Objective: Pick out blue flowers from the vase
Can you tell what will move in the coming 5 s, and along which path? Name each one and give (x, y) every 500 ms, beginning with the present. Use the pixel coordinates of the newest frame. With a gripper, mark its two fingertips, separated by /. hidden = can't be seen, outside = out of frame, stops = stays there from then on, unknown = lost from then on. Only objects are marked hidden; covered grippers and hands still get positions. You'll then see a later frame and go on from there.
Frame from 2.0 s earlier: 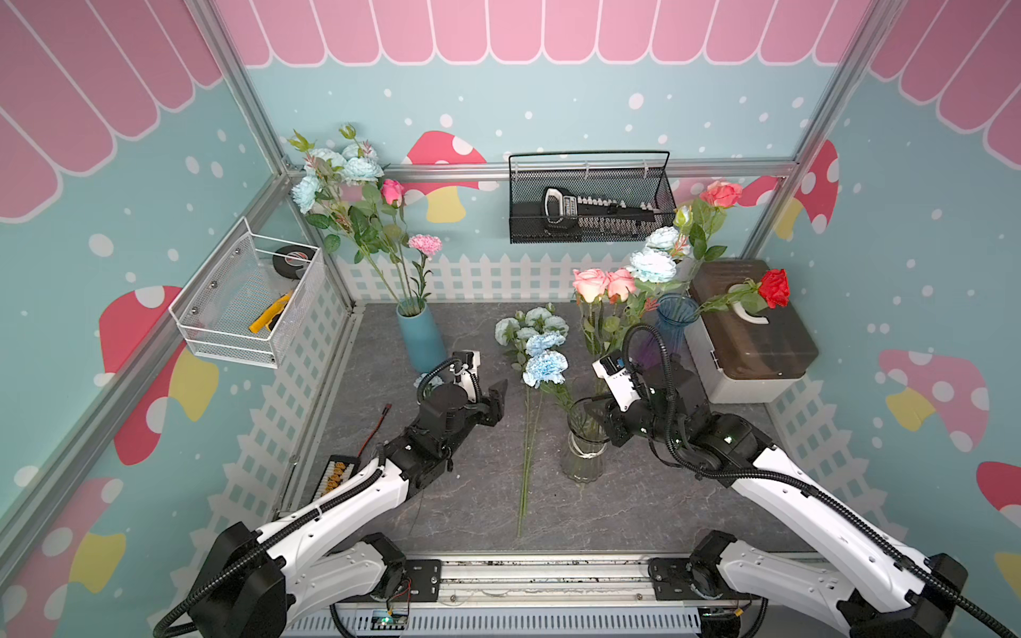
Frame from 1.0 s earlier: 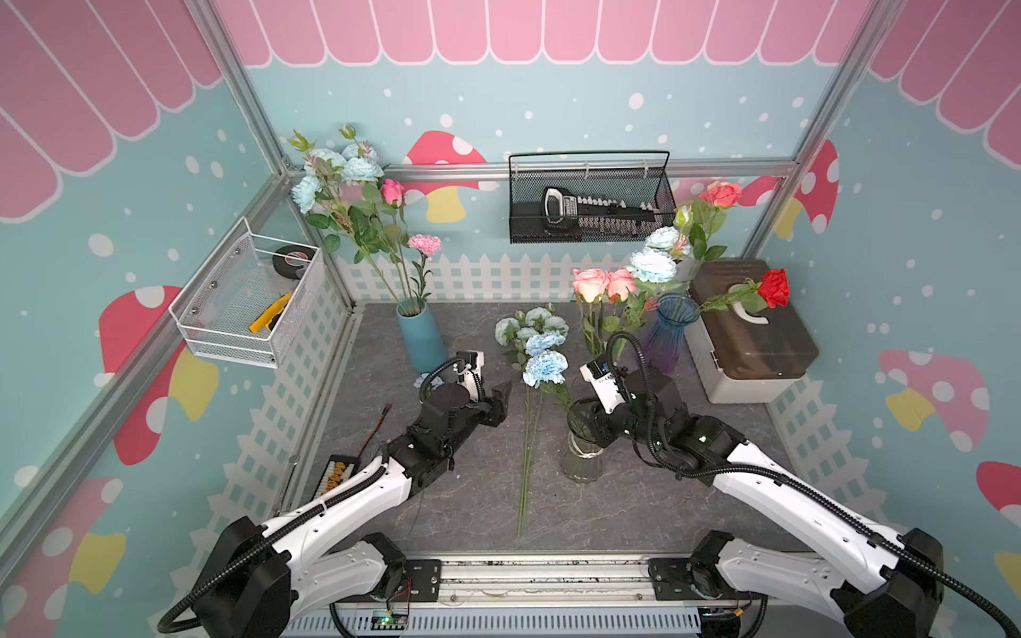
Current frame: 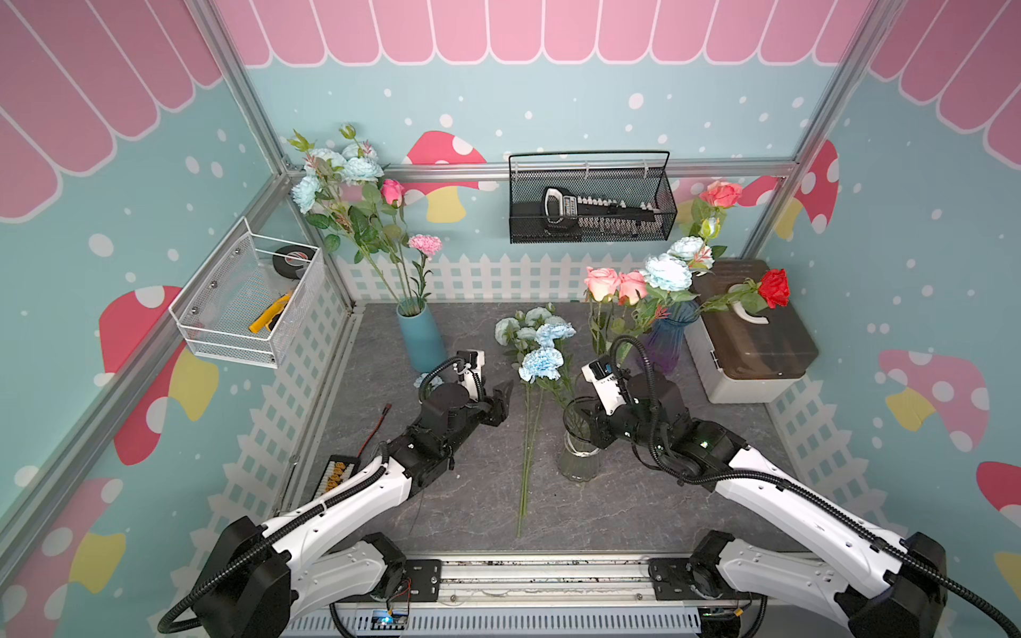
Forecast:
light blue carnation: (565, 388) (572, 363) (581, 321) (573, 302) (547, 310) (534, 316) (530, 318) (510, 324) (473, 343) (471, 386) (466, 424)
robot's left gripper: (487, 378)/(512, 382) (479, 374)/(505, 379) (469, 370)/(494, 378) (489, 357)/(507, 373) (522, 332)/(535, 357) (543, 359)/(550, 377) (551, 371)/(552, 374) (541, 368)/(542, 369) (485, 381)/(486, 381) (480, 403)/(481, 403) (467, 441)/(468, 441)
robot's right gripper: (575, 407)/(576, 406) (582, 393)/(583, 392) (590, 350)/(591, 349) (582, 306)/(584, 305) (561, 328)/(562, 327) (549, 355)/(549, 353) (545, 356)/(545, 354) (544, 359)/(548, 343) (608, 381)/(628, 339) (646, 386)/(683, 344) (645, 387)/(686, 345)

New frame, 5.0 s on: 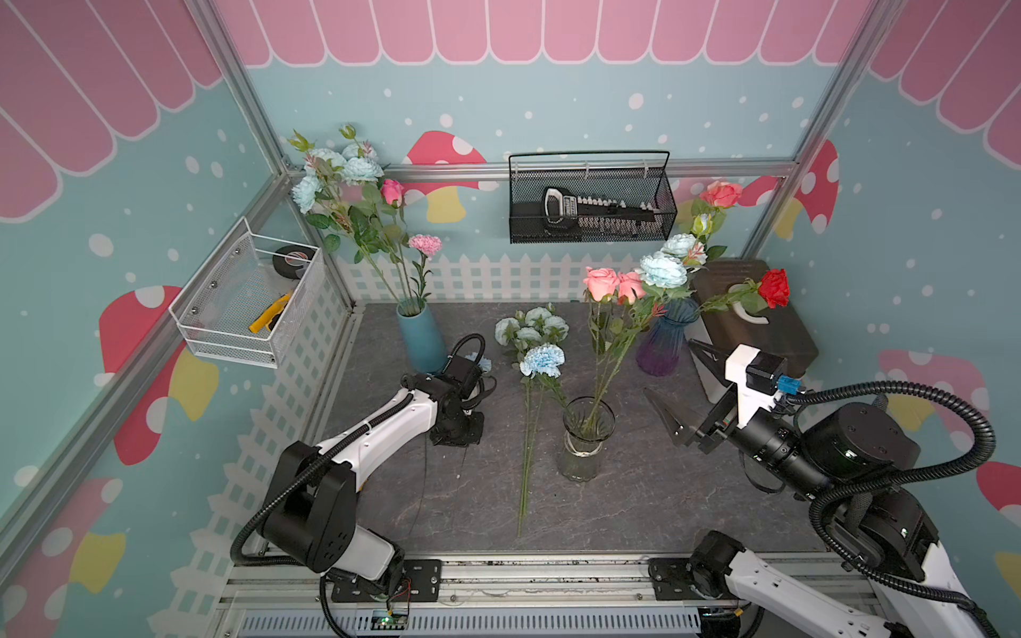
light blue carnation: (467, 423) (452, 438) stops
robot's left gripper: (468, 441)/(469, 441) (451, 455)/(452, 456) (446, 459)/(447, 459) (435, 455)/(453, 458) (444, 415)/(466, 416) (467, 386)/(487, 387) (477, 385)/(499, 390) (514, 391)/(534, 399) (538, 391)/(558, 401) (542, 393)/(562, 405) (546, 394)/(566, 406)
robot's right gripper: (645, 387)/(685, 345) (644, 387)/(685, 345) (634, 386)/(674, 343) (634, 386)/(675, 343) (639, 386)/(681, 344) (603, 376)/(637, 344) (593, 391)/(613, 371) (581, 404)/(593, 394) (574, 409)/(585, 400) (571, 417)/(581, 408) (567, 416)/(572, 411)

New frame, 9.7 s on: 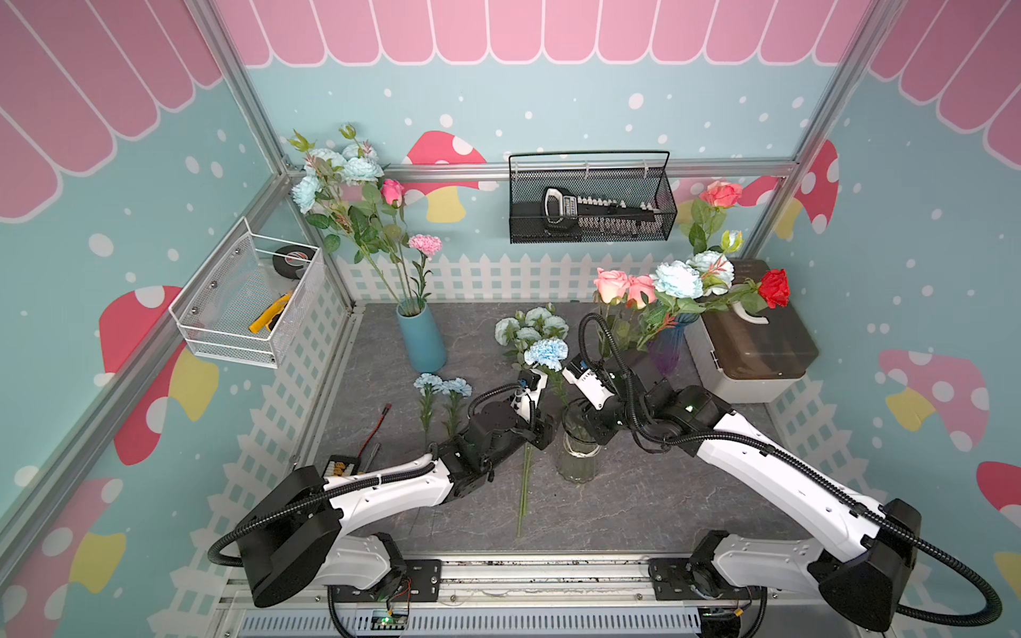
light blue carnation: (562, 399) (560, 397) (559, 395) (556, 393) (554, 391) (558, 396) (563, 393) (574, 365) (587, 332) (550, 343) (550, 352)
robot's left gripper: (547, 394)/(568, 406) (545, 393)/(566, 405) (544, 392)/(565, 404) (551, 396)/(571, 409) (547, 391)/(569, 405) (546, 392)/(567, 405) (543, 391)/(565, 404) (544, 391)/(565, 405) (517, 363)/(544, 386) (542, 377)/(560, 404) (548, 393)/(551, 398)
robot's right gripper: (572, 417)/(580, 409) (571, 423)/(579, 415) (570, 417)/(571, 416) (569, 405)/(570, 404) (569, 398)/(570, 397) (567, 405)/(571, 402) (565, 408)/(567, 407) (567, 389)/(568, 387) (577, 348)/(579, 346) (547, 365)/(547, 364) (538, 385)/(539, 383)

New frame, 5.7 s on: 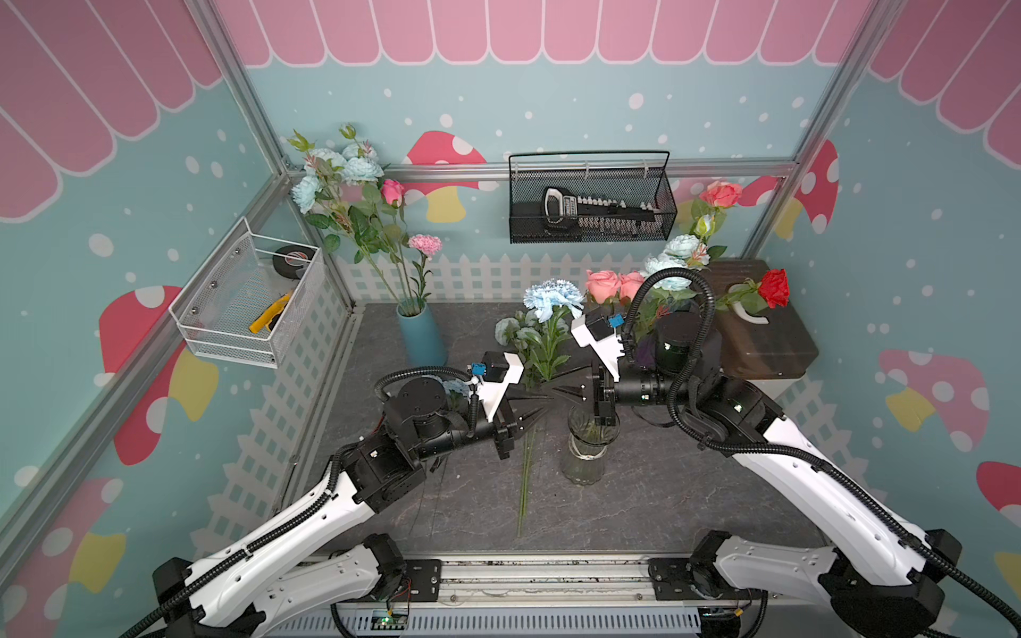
light blue carnation: (549, 364) (527, 361) (505, 358) (482, 367) (481, 393) (482, 418) (478, 433) (467, 443) stops
robot's left gripper: (554, 401)/(555, 403) (543, 394)/(544, 395) (527, 381)/(528, 382) (480, 403)/(481, 403) (474, 420)/(475, 421) (485, 434)/(486, 434) (483, 443)/(484, 444) (475, 451)/(476, 451) (471, 453)/(472, 453) (467, 454)/(471, 455) (473, 417)/(496, 422)
robot's right gripper: (542, 388)/(543, 387) (543, 396)/(551, 375) (547, 416)/(556, 392) (544, 419)/(552, 394) (550, 423)/(558, 396) (586, 435)/(594, 400) (612, 421)/(633, 390) (636, 412)/(665, 387) (628, 407)/(660, 385) stops

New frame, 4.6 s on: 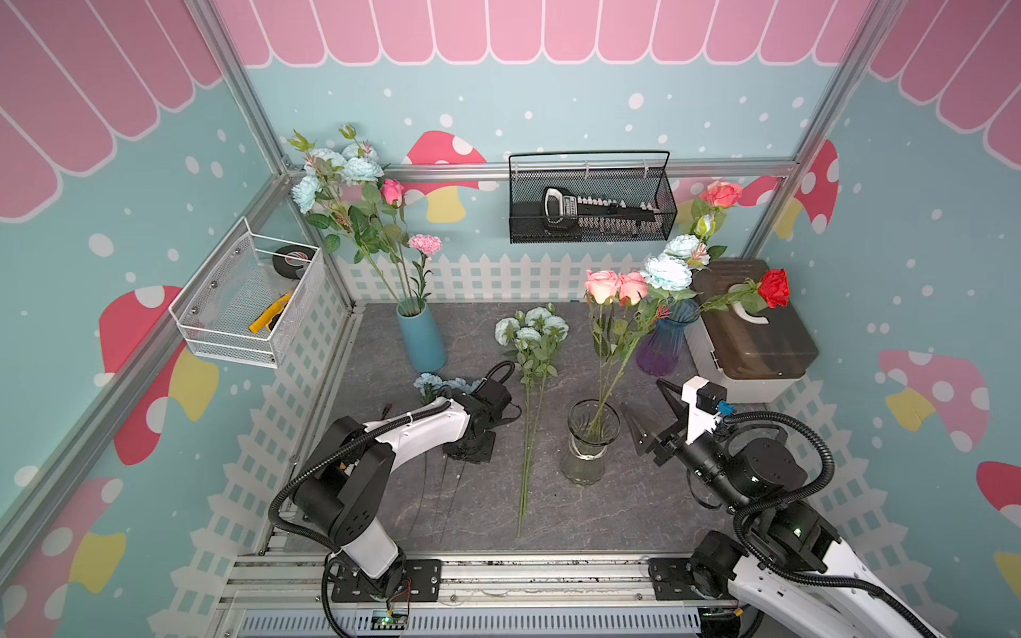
pale blue peony branch: (644, 329) (644, 329) (644, 329) (644, 329) (644, 329) (644, 329) (643, 329) (649, 331) (657, 329) (658, 317) (657, 313)
robot's left gripper: (466, 454)/(474, 456) (484, 393)/(507, 398) (515, 387)/(535, 393) (523, 381)/(542, 389) (527, 382)/(545, 391) (533, 386)/(551, 397) (534, 387)/(553, 399) (534, 387)/(553, 399) (536, 388)/(555, 401) (559, 373)/(577, 390) (597, 374)/(615, 395)
robot's right gripper: (621, 404)/(654, 383) (622, 403)/(657, 383) (632, 394)/(668, 378) (621, 389)/(645, 379) (615, 392)/(635, 380) (615, 378)/(629, 370) (615, 374)/(621, 370) stops

